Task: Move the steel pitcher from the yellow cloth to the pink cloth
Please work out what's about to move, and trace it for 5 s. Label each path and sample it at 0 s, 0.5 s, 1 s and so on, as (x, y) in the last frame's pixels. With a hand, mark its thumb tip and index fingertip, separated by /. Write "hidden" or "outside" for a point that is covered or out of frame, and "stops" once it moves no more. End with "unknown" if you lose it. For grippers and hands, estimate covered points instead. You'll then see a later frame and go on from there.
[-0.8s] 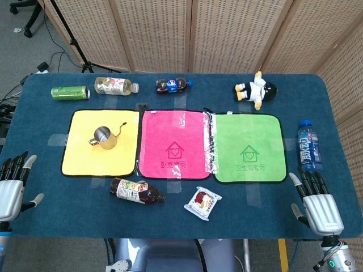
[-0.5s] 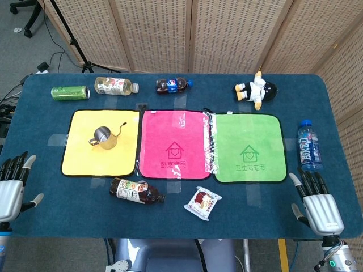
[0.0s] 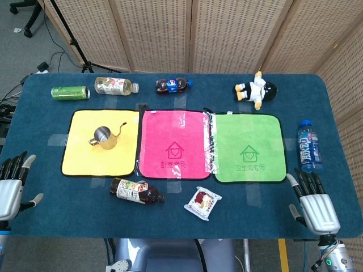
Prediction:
steel pitcher: (106, 138) (106, 138) (106, 138) (106, 138) (106, 138) (106, 138) (106, 138) (107, 138) (110, 137) (113, 136) (123, 137)
left robot hand: (41, 195)/(34, 156) (47, 196)/(38, 157) (60, 187)/(46, 152) (67, 164)/(54, 136) (81, 150)/(69, 127) (93, 147)/(83, 126) (100, 146)/(90, 127) (105, 147)/(96, 129) (109, 147)/(100, 128) (113, 146)/(104, 126) (124, 149)/(114, 127)

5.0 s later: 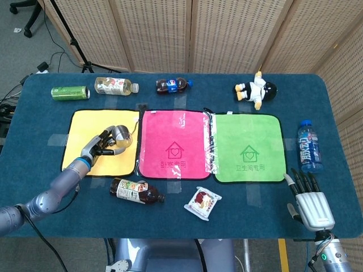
steel pitcher: (123, 137) (132, 138) (143, 139) (151, 142) (159, 143) (164, 146) stops
left robot hand: (124, 149)/(114, 127) (134, 151)/(124, 129) (144, 154)/(136, 129) (153, 155)/(145, 131) (161, 158)/(153, 133) (167, 162)/(159, 135) (166, 159)/(159, 131) (131, 147)/(121, 114) (91, 171)/(87, 139) (60, 192)/(60, 160) (60, 197)/(60, 165)

